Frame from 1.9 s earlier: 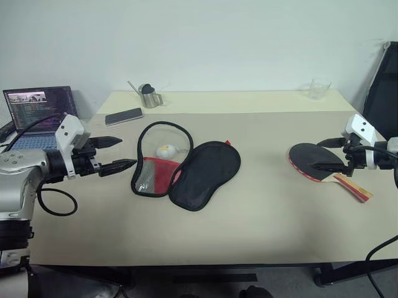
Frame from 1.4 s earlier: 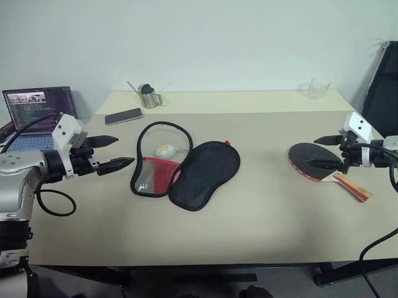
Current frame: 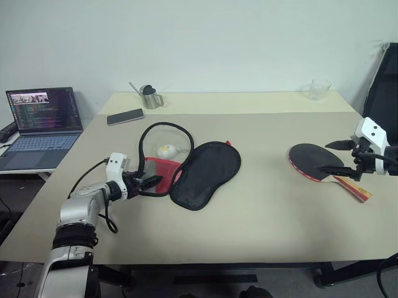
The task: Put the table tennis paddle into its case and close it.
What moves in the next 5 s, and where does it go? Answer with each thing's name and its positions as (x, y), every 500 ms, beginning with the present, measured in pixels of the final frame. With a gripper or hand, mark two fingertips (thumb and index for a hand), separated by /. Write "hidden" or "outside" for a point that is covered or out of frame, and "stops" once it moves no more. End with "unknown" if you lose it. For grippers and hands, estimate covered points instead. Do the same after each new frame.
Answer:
black and red paddle case: (187, 166) (196, 165) (201, 159) (211, 154) (217, 151) (215, 152) (215, 152) (211, 152) (207, 152) stops
table tennis paddle: (323, 168) (323, 168) (323, 168) (326, 169) (328, 169) (328, 169) (328, 169) (325, 167) (320, 166) (313, 164) (292, 158)
white plush zipper charm: (167, 151) (170, 152) (172, 151) (183, 148) (189, 147) (188, 147) (188, 147) (184, 147) (180, 147) stops
white handheld controller: hidden hidden hidden hidden hidden hidden hidden hidden (5, 250) (15, 231) hidden
left gripper: (146, 173)/(163, 178) (157, 176)/(161, 176) (168, 174)/(172, 173) (179, 167)/(183, 166) (185, 163)/(190, 163) (177, 162)/(190, 167) (155, 155)/(172, 168) (166, 158)/(181, 171) (171, 158)/(186, 172) stops
right gripper: (325, 146)/(317, 168) (325, 145)/(318, 168) (328, 145)/(321, 168) (328, 145)/(321, 168) (327, 145)/(319, 168) (328, 147)/(320, 168) (348, 155)/(338, 165) (353, 173)/(340, 182) (341, 171)/(325, 186) (328, 172)/(319, 180) (306, 167)/(300, 172)
human hand: outside outside outside outside outside outside outside outside (0, 243)/(24, 271) (3, 224)/(47, 251) outside

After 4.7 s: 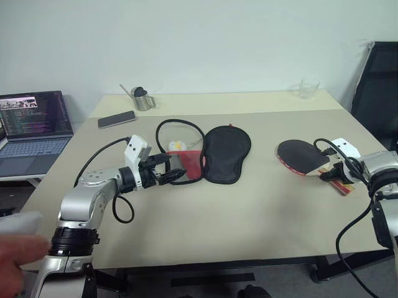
table tennis paddle: (310, 163) (280, 154) (249, 146) (229, 139) (226, 131) (221, 125) (221, 131) (221, 138) (222, 142) (223, 145) (225, 148)
left gripper: (172, 156)/(187, 170) (173, 157)/(188, 171) (174, 159)/(189, 173) (175, 160)/(190, 174) (176, 162)/(190, 176) (176, 163)/(191, 178) (176, 165)/(191, 179) (176, 166)/(191, 180) (177, 166)/(192, 181) (177, 166)/(192, 181) (172, 164)/(188, 178)
right gripper: (325, 172)/(319, 177) (294, 164)/(288, 169) (262, 156)/(257, 162) (241, 149)/(235, 155) (235, 142)/(228, 147) (229, 136)/(221, 140) (227, 140)/(218, 143) (225, 145)/(216, 147) (225, 147)/(214, 149) (228, 149)/(212, 152) (235, 145)/(214, 148)

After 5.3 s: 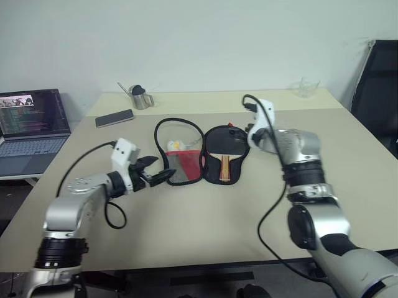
black and red paddle case: (203, 153) (200, 153) (209, 152) (219, 152) (230, 153) (232, 153) (228, 153) (222, 153) (220, 153) (219, 153) (224, 171)
white plush zipper charm: (176, 147) (174, 147) (182, 147) (183, 146) (184, 146) (184, 146) (181, 147) (175, 148) stops
left gripper: (159, 158)/(177, 170) (145, 157)/(163, 166) (145, 168)/(154, 169) (188, 165)/(195, 167) (231, 163)/(237, 165) (197, 157)/(203, 162) (169, 166)/(179, 178) (165, 173)/(179, 189) (166, 172)/(180, 188) (167, 171)/(181, 187) (173, 168)/(187, 185)
right gripper: (248, 127)/(229, 132) (248, 147)/(240, 163) (227, 146)/(216, 161) (245, 135)/(232, 150) (263, 124)/(248, 138) (248, 143)/(251, 154) (238, 158)/(251, 169) (230, 161)/(238, 173) (226, 162)/(230, 171) (222, 162)/(221, 170) (232, 181)/(230, 187)

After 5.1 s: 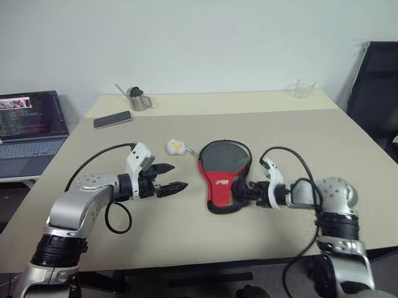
black and red paddle case: (225, 176) (235, 205) (233, 212) (233, 212) (238, 212) (236, 212) stops
white plush zipper charm: (176, 147) (190, 158) (194, 161) (194, 161) (200, 159) (202, 161) (201, 162) (206, 158) hidden hidden hidden
white handheld controller: hidden hidden hidden hidden hidden hidden hidden hidden (13, 129) (40, 133) (44, 160)
left gripper: (175, 167)/(188, 184) (182, 169)/(194, 186) (182, 168)/(194, 186) (170, 155)/(185, 169) (183, 155)/(197, 158) (192, 159)/(205, 163) (199, 165)/(210, 171) (205, 161)/(209, 163) (211, 155)/(215, 158) (226, 156)/(230, 159) (238, 158)/(241, 162)
right gripper: (234, 185)/(233, 192) (248, 224)/(247, 233) (244, 231)/(243, 239) (277, 191)/(271, 210) (225, 172)/(213, 183) (225, 179)/(213, 192) (224, 184)/(212, 197) (223, 186)/(211, 199) (218, 199)/(206, 212) (217, 200)/(205, 214) (216, 201)/(204, 215)
human hand: outside outside outside outside outside outside outside outside (9, 135)/(7, 114) (39, 148)/(48, 117) (38, 178)/(69, 153)

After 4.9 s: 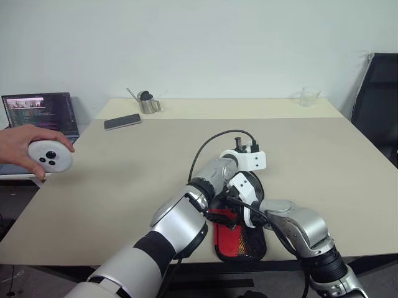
white plush zipper charm: hidden hidden (238, 158) (240, 161) (245, 161) (246, 161) (248, 161) (246, 160) (248, 161) (248, 159) (260, 160)
white handheld controller: (49, 156) (22, 174) hidden hidden hidden hidden (12, 160) (15, 166) (17, 168) (10, 170) (5, 189)
left gripper: (238, 158)/(241, 161) (238, 158)/(242, 163) (243, 153)/(244, 170) (213, 130)/(215, 158) (211, 156)/(223, 180) (222, 179)/(235, 196) (226, 179)/(241, 195) (223, 178)/(238, 195) (226, 178)/(240, 195) (228, 179)/(242, 197) (225, 182)/(237, 200)
right gripper: (216, 201)/(204, 215) (215, 202)/(203, 216) (214, 203)/(202, 217) (229, 202)/(217, 221) (239, 201)/(228, 220) (257, 157)/(246, 173) (252, 153)/(236, 156) (249, 155)/(234, 158) (248, 156)/(237, 158) (247, 154)/(238, 157) (258, 154)/(251, 157)
human hand: (44, 178)/(73, 150) (16, 182)/(52, 162) outside outside outside outside (0, 153)/(45, 166) (2, 153)/(46, 177) (3, 153)/(48, 180) (1, 158)/(38, 182) (0, 181)/(30, 205)

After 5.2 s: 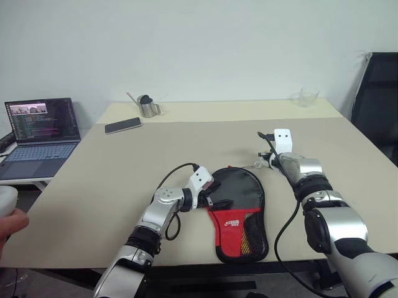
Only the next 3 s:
white plush zipper charm: (268, 161) (289, 174) (289, 215) (290, 258) (285, 266) (264, 285) (264, 281)
left gripper: (221, 184)/(233, 202) (220, 184)/(231, 202) (220, 183)/(231, 201) (222, 184)/(233, 203) (220, 184)/(231, 203) (200, 181)/(210, 202) (154, 175)/(162, 199)
right gripper: (265, 155)/(259, 158) (285, 168)/(280, 173) (289, 208)/(282, 216) (287, 247)/(281, 263) (285, 241)/(281, 262) (293, 202)/(296, 230) (309, 174)/(307, 192)

